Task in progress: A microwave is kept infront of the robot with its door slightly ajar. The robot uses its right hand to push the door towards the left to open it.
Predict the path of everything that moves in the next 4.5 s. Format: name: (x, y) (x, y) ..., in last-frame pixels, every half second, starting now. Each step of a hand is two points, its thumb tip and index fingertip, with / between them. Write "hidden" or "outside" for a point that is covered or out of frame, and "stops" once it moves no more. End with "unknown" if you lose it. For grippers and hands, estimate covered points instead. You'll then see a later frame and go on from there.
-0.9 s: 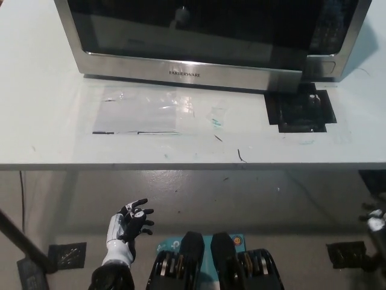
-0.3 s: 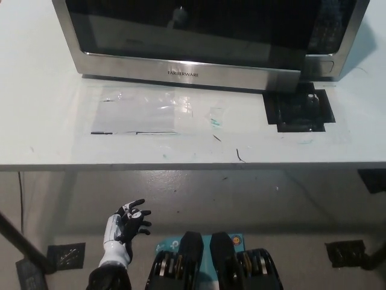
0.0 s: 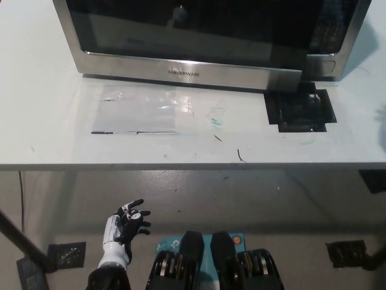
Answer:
microwave door with steel trim: (189, 36) (190, 36) (189, 36) (176, 39) (174, 53) (166, 76) (114, 108) (47, 136) (30, 118) (27, 94)
left robot hand: (141, 214)/(143, 201) (141, 214)/(144, 201) (141, 213)/(145, 201) (141, 213)/(144, 201) (141, 213)/(144, 201) (142, 214)/(145, 201) (143, 210)/(146, 191) (143, 205)/(147, 194) (144, 199)/(147, 186) (145, 184)/(147, 171)
right robot hand: outside (352, 2)/(371, 0) (317, 33)/(335, 7) (303, 40)/(320, 16) (293, 90)/(315, 53) (270, 145)/(287, 106) (243, 179)/(254, 137) (255, 186)/(263, 147) (330, 205)/(344, 175) (333, 201)/(341, 180)

